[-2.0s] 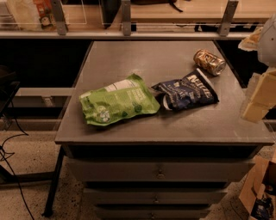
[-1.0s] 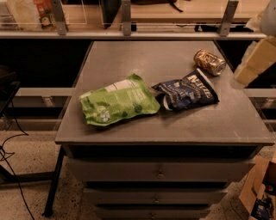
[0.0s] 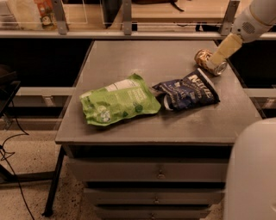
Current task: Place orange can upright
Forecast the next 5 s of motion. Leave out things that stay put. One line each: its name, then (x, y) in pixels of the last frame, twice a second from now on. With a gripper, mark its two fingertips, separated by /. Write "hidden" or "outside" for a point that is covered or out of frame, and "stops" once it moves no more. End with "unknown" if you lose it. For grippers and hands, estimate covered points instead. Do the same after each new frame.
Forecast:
robot gripper: (210, 66)/(213, 58) (203, 60)/(208, 53) (197, 54)/(202, 47) (193, 51)/(198, 45) (191, 55)/(197, 49) (189, 60)/(196, 52) (188, 63)/(195, 55) (188, 65)/(196, 57) (188, 67)/(197, 59) (191, 68)/(199, 59) (196, 63)/(202, 55)

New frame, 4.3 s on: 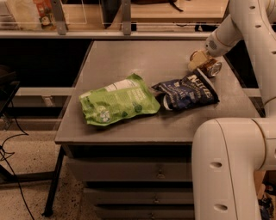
orange can: (206, 64) (210, 59) (213, 54) (215, 51) (214, 49) (219, 49) (226, 50) (235, 52) (233, 70) (228, 89) (228, 92)
robot gripper: (189, 70)/(198, 61) (194, 64)/(201, 56) (199, 59)/(204, 52) (202, 56)/(205, 49) (201, 54)/(205, 47) (205, 53)/(209, 45) (213, 53)/(214, 44) (221, 54)/(221, 44) (220, 73)/(221, 61) (216, 90)/(219, 79) (216, 94)/(220, 83)

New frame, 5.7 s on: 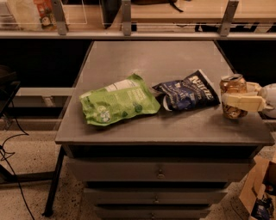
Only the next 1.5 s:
orange can: (234, 96) (237, 97) (240, 99) (241, 103)
robot gripper: (223, 98)/(227, 87) (226, 99)/(231, 88) (229, 103)/(237, 89) (237, 114)/(243, 89)

